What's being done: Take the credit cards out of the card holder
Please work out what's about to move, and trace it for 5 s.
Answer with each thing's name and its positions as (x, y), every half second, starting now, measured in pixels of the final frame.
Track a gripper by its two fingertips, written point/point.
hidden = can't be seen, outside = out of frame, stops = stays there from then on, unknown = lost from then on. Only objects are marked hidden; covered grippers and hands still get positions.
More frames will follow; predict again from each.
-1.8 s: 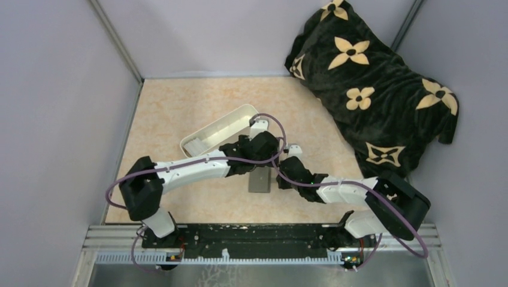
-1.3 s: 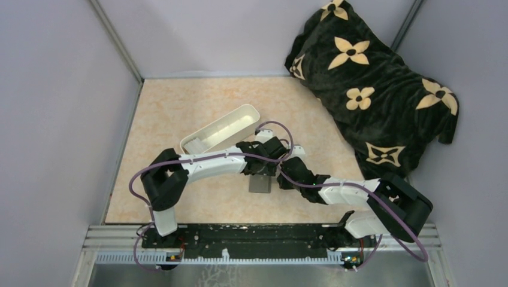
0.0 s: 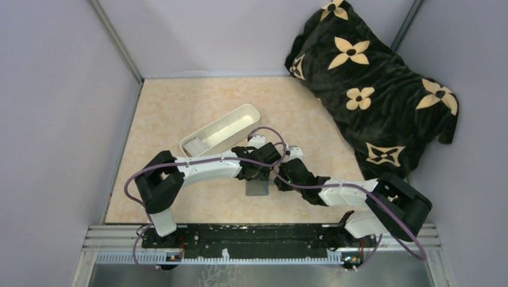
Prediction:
robot's left gripper: (245, 173)/(262, 174) (232, 175)/(250, 175) (212, 191)/(229, 192) (217, 189)/(234, 190) (218, 188)/(234, 189) (218, 188)/(235, 189) (218, 189)/(235, 190) (218, 189)/(235, 190) (218, 189)/(235, 190) (219, 188)/(240, 189) (221, 187)/(242, 187)
robot's right gripper: (275, 180)/(275, 180) (274, 180)/(274, 180) (272, 180)/(273, 180) (275, 184)/(275, 184) (273, 180)/(273, 180) (269, 184)/(269, 184) (264, 184)/(264, 184) (266, 181)/(266, 181) (265, 181)/(266, 181) (263, 175)/(264, 175) (269, 176)/(269, 175)

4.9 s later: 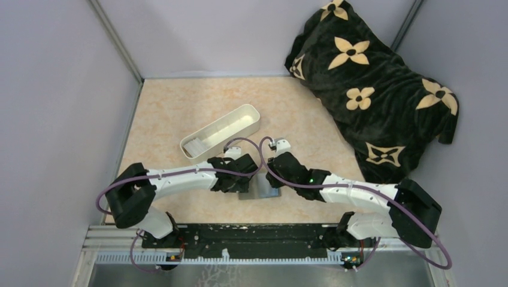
grey card holder: (260, 186) (260, 186) (260, 186) (255, 186) (250, 187) (247, 188) (245, 189) (243, 190) (241, 190) (239, 193) (230, 196)
robot's left gripper: (221, 187)/(242, 187) (220, 186)/(242, 187) (220, 186)/(242, 187) (221, 186)/(242, 187) (220, 187)/(241, 188) (219, 189)/(240, 189) (217, 190)/(238, 190) (217, 191)/(238, 191) (216, 191)/(237, 192) (214, 194)/(235, 194) (204, 188)/(226, 185)
robot's right gripper: (267, 175)/(268, 175) (274, 179)/(275, 179) (276, 180)/(278, 179) (271, 183)/(273, 182) (265, 186)/(267, 185) (258, 182)/(260, 182) (256, 184)/(264, 181) (252, 187)/(259, 184) (246, 190)/(253, 187) (239, 194)/(245, 191) (230, 191)/(235, 188)

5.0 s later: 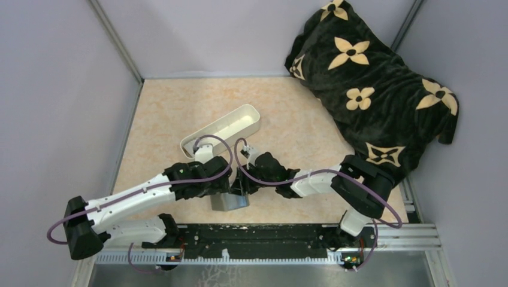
grey card holder: (229, 197) (226, 198) (224, 200) (226, 198) (234, 194) (252, 186) stops
robot's left gripper: (203, 188)/(225, 185) (194, 203)/(213, 200) (201, 208)/(204, 207) (205, 207)/(205, 207) (217, 201)/(217, 201) (235, 191)/(235, 191) stops
robot's right gripper: (229, 191)/(235, 188) (229, 191)/(236, 188) (236, 195)/(241, 192) (243, 194)/(249, 192) (246, 191)/(252, 189) (257, 178)/(263, 176) (265, 179)/(270, 178) (262, 180)/(267, 179) (259, 182)/(264, 180) (253, 181)/(258, 179) (241, 183)/(246, 181)

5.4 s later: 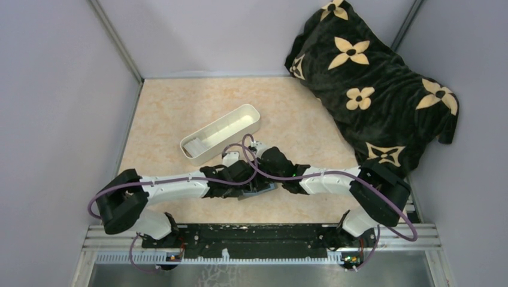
grey card holder: (256, 182) (256, 182) (257, 182) (263, 179) (266, 176) (265, 176) (263, 177) stops
black credit card: (262, 180) (262, 180) (263, 179) (269, 175) (271, 173) (270, 173) (269, 175) stops
robot's left gripper: (237, 192)/(237, 192) (230, 186)/(234, 186) (241, 186)/(246, 186) (251, 182)/(255, 182) (254, 180)/(257, 179) (251, 177)/(254, 177) (256, 179)/(259, 178) (261, 181)/(264, 181) (259, 185)/(261, 185) stops
robot's right gripper: (239, 186)/(245, 184) (243, 180)/(249, 178) (249, 187)/(255, 185) (258, 174)/(264, 172) (272, 166)/(278, 165) (280, 167)/(283, 167) (280, 173)/(281, 173) stops

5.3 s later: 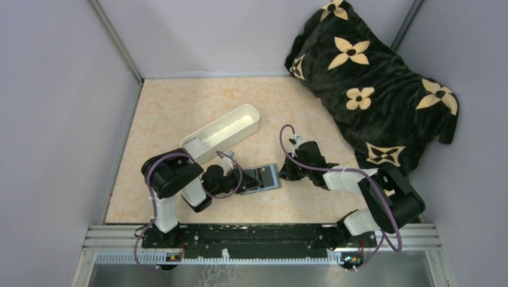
grey card holder: (260, 179) (259, 179) (258, 179) (257, 180) (257, 180) (256, 180) (254, 180) (252, 180) stops
black credit card: (267, 178) (266, 177) (265, 177) (263, 178) (263, 178) (261, 178) (259, 178) (256, 178) (255, 178) stops
robot's left gripper: (260, 182)/(262, 181) (262, 181)/(262, 180) (263, 180)/(263, 180) (259, 183)/(259, 183) (259, 183)/(259, 183) (258, 184)/(258, 184) (254, 186)/(255, 185) (253, 186)/(253, 186) (252, 187)/(252, 186) (250, 187)/(250, 187) (249, 188)/(249, 188)
robot's right gripper: (278, 175)/(279, 175) (277, 174)/(277, 174) (276, 174)/(277, 174) (277, 175)/(279, 175) (272, 181)/(273, 181) (269, 181)/(269, 181) (266, 179)/(267, 179) stops

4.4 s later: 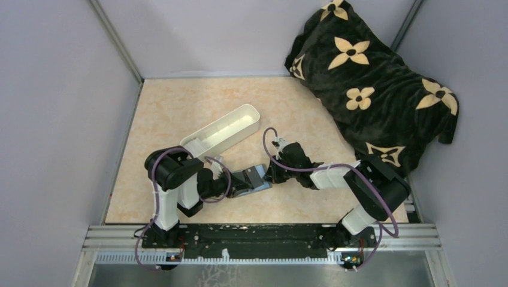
black credit card: (253, 178) (252, 178) (249, 180) (247, 181) (239, 175) (240, 175) (250, 160) (254, 155) (254, 155) (254, 155) (255, 147)
robot's left gripper: (251, 187)/(251, 187) (249, 188)/(249, 188) (247, 189)/(247, 189) (246, 189)/(246, 189) (243, 179)/(243, 179) (239, 186)/(239, 186) (249, 170)/(249, 170) (253, 166)/(253, 166) (253, 165)/(253, 165) (254, 165)/(254, 165) (243, 163)/(248, 163)
robot's right gripper: (263, 179)/(263, 179) (263, 179)/(263, 179) (262, 178)/(263, 178) (263, 177)/(263, 177) (265, 171)/(265, 171) (268, 170)/(268, 170) (265, 158)/(273, 155) (262, 159)/(268, 156) (264, 157)/(264, 157) (263, 159)/(263, 158) (264, 151)/(264, 151)

